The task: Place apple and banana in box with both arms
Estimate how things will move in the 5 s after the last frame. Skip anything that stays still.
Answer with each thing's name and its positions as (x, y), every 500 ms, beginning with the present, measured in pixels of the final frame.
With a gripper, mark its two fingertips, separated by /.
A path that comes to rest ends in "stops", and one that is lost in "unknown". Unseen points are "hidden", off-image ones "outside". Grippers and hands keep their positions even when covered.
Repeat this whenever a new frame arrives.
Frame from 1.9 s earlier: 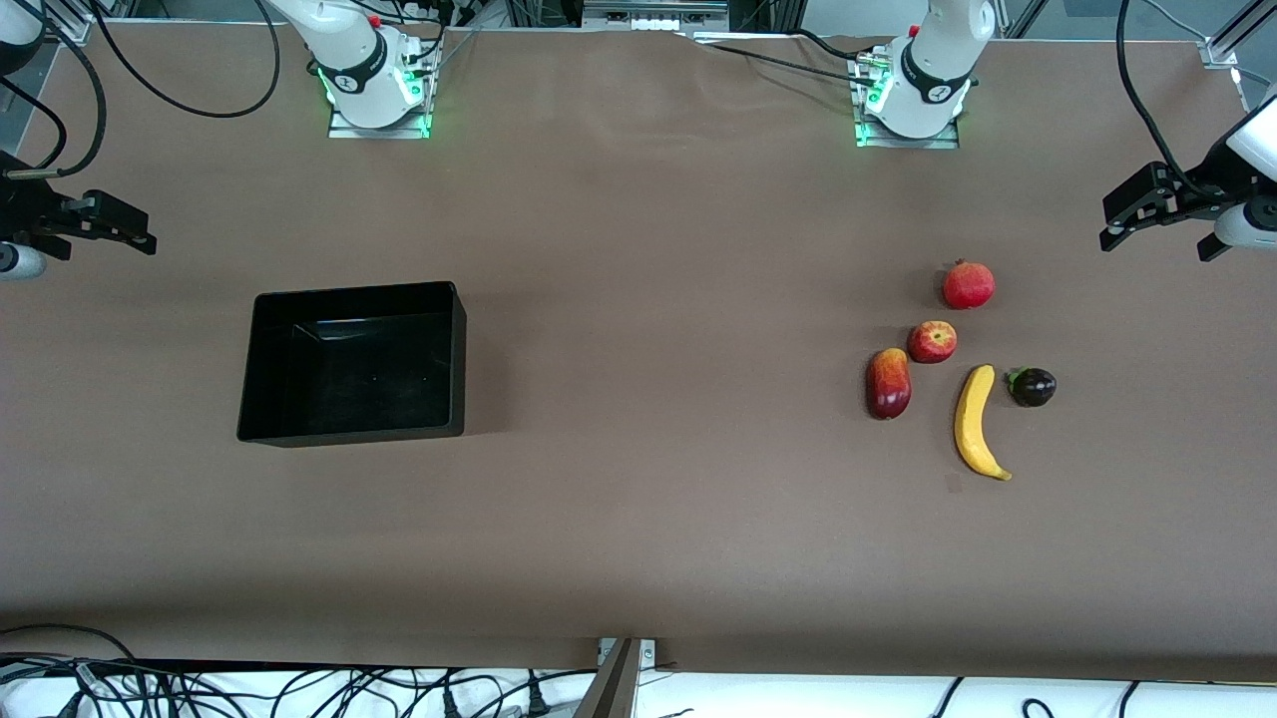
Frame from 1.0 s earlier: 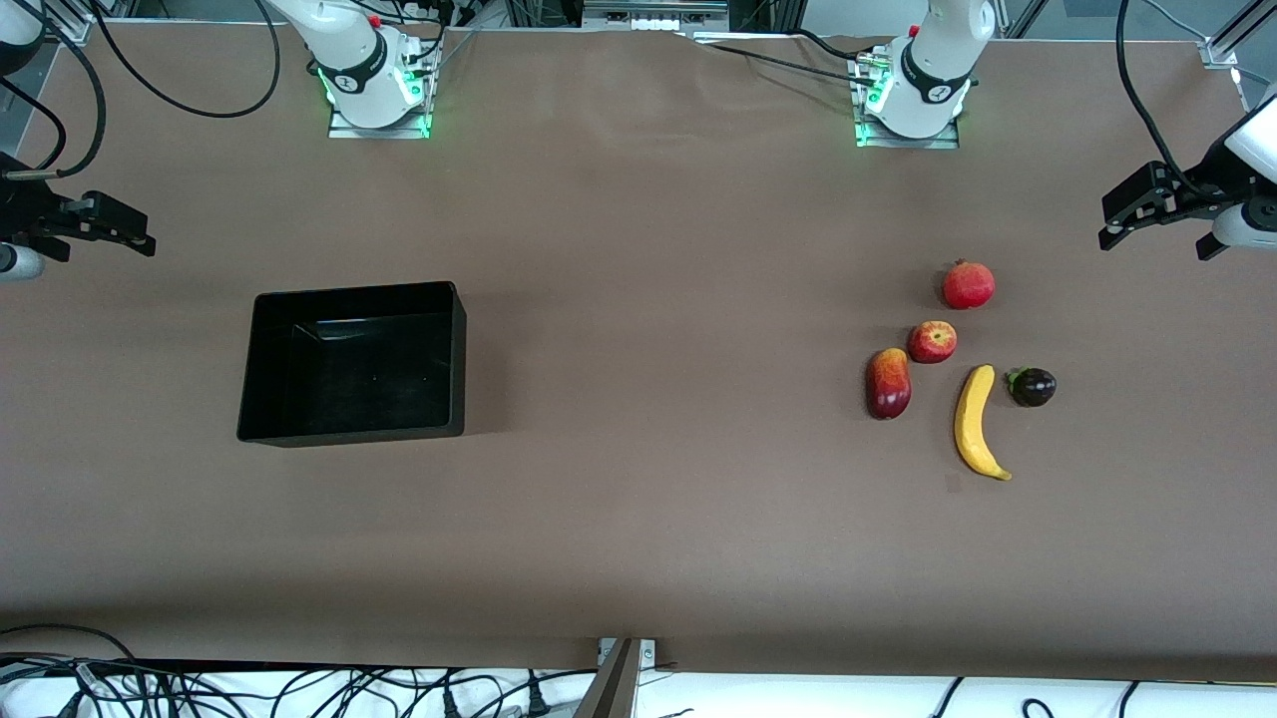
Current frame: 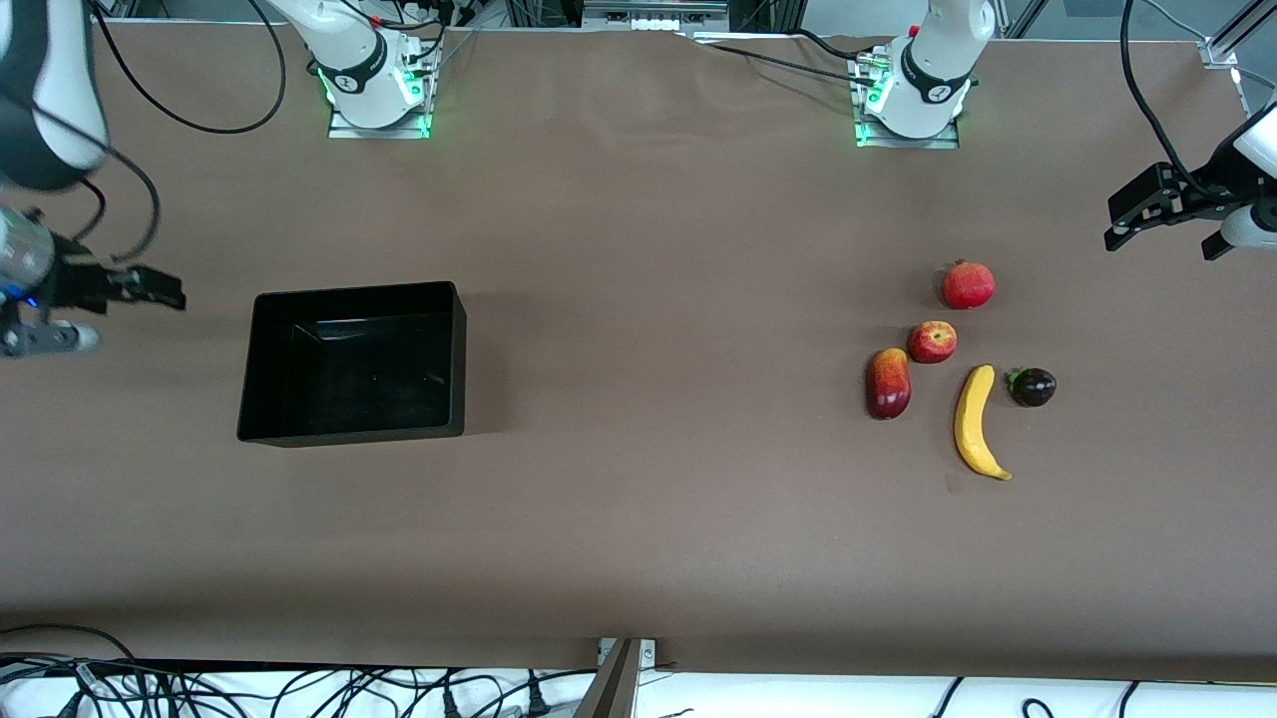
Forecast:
black box: (353, 363) (352, 363) (350, 363) (346, 363) (342, 381) (365, 396) (469, 378) (620, 353) (725, 346) (748, 340) (754, 336)
robot's left gripper: (1109, 244)/(1200, 253) (1110, 244)/(1200, 253) (1110, 245)/(1200, 253) (1107, 248)/(1197, 256) (1107, 248)/(1196, 257) (1112, 256)/(1201, 264) (1120, 272)/(1205, 278) (1119, 272)/(1204, 278) (1110, 271)/(1193, 277) (1089, 291)/(1167, 298) (1029, 320)/(1096, 327)
robot's right gripper: (110, 310)/(182, 307) (175, 364)/(235, 363) (217, 369)/(269, 371) (245, 371)/(268, 373) (259, 378)/(261, 378) (267, 385)/(269, 385) (359, 373)/(361, 373) (531, 336)/(533, 336) (629, 344)/(631, 344) (650, 339)/(652, 339) (646, 338)/(682, 338)

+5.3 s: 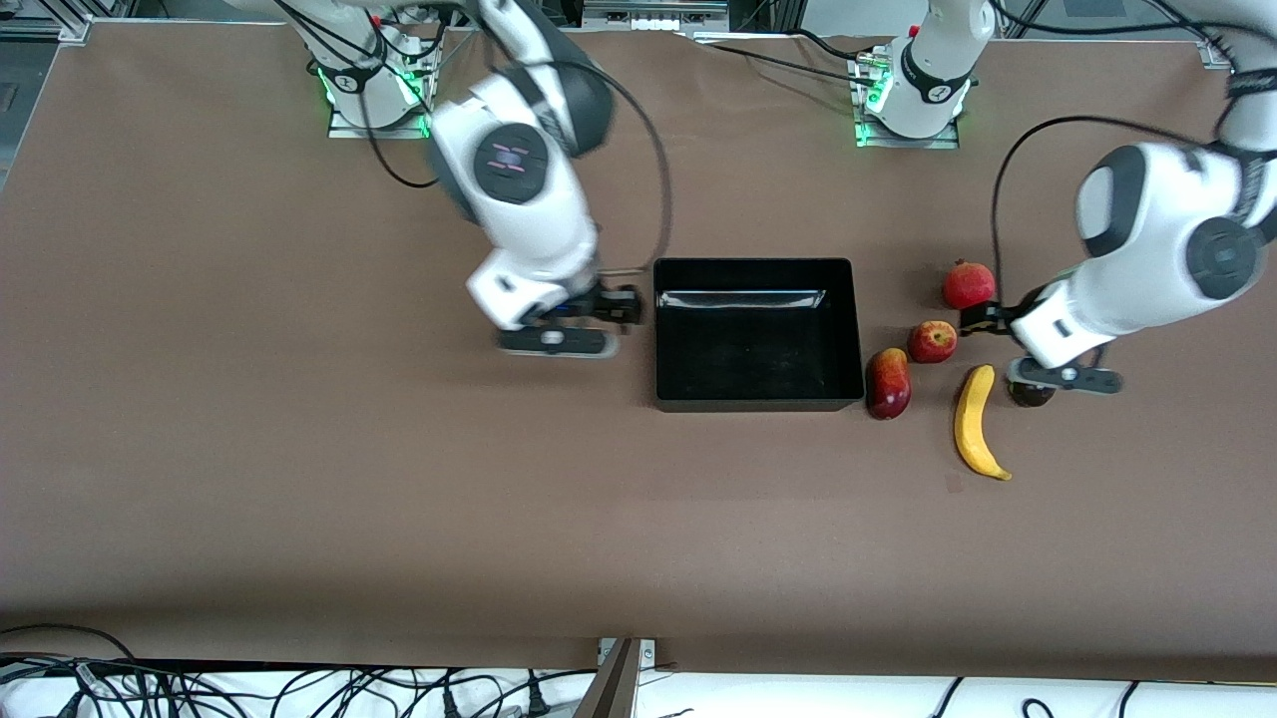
small red-yellow apple: (932, 341) (932, 341) (932, 341) (932, 341) hidden hidden (700, 319) hidden hidden hidden (698, 345)
robot's left gripper: (965, 331)/(1024, 341) (922, 332)/(976, 345) (909, 335)/(960, 351) (911, 334)/(952, 348) (920, 329)/(957, 342) (768, 292)/(807, 303) (666, 305)/(701, 314) (674, 326)/(709, 335) (679, 339)/(721, 348) (687, 337)/(742, 346) (771, 356)/(830, 370)
robot's right gripper: (553, 325)/(617, 329) (326, 336)/(395, 338) (156, 288)/(234, 282) (137, 251)/(214, 247) (115, 231)/(193, 229) (115, 230)/(192, 228) (115, 230)/(193, 229) (116, 234)/(193, 232) (120, 246)/(197, 244) stops

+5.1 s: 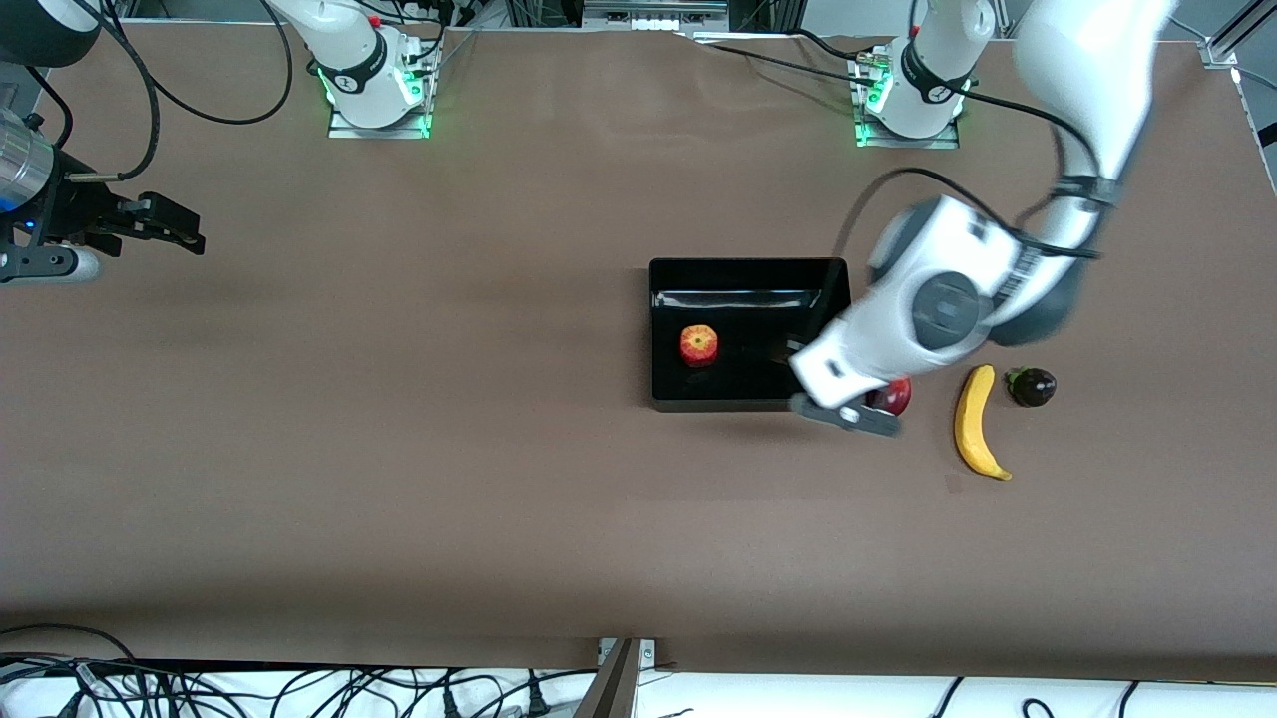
yellow banana: (976, 423) (976, 423) (976, 423) (976, 423) (976, 423) (962, 412) (884, 352) (828, 311) (798, 300) (787, 306) (783, 316)
robot's left gripper: (788, 363)/(847, 376) (893, 396)/(953, 404) (935, 420)/(991, 430) (947, 422)/(999, 435) (946, 414)/(978, 427) (947, 410)/(965, 418) (864, 355)/(884, 362) (802, 317)/(822, 318) (781, 311)/(801, 307) (757, 313)/(776, 308) (766, 328)/(784, 324)

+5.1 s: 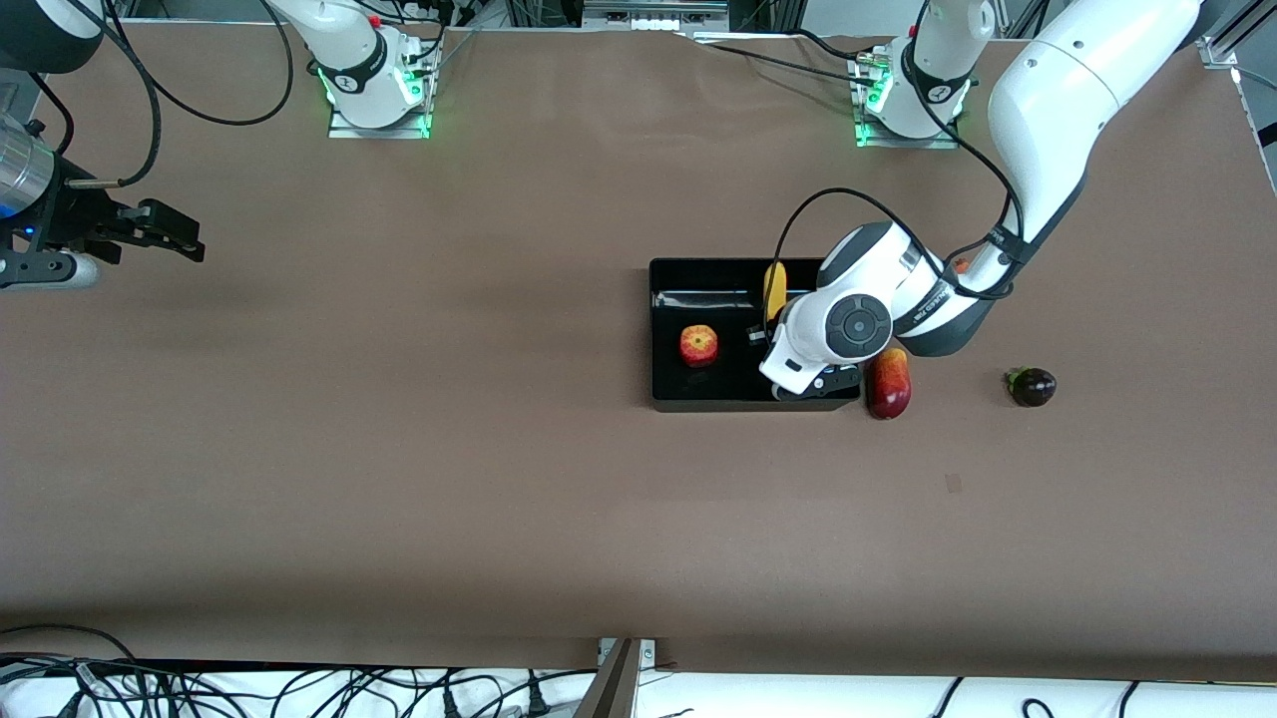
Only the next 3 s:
yellow banana: (782, 319) (782, 335) (775, 346) stops
robot's left gripper: (766, 331)/(784, 326) (765, 349)/(784, 344) (757, 358)/(803, 345) (809, 350)/(868, 335) (872, 270)/(943, 258) (1022, 223)/(1104, 223) (1128, 214)/(1215, 214)

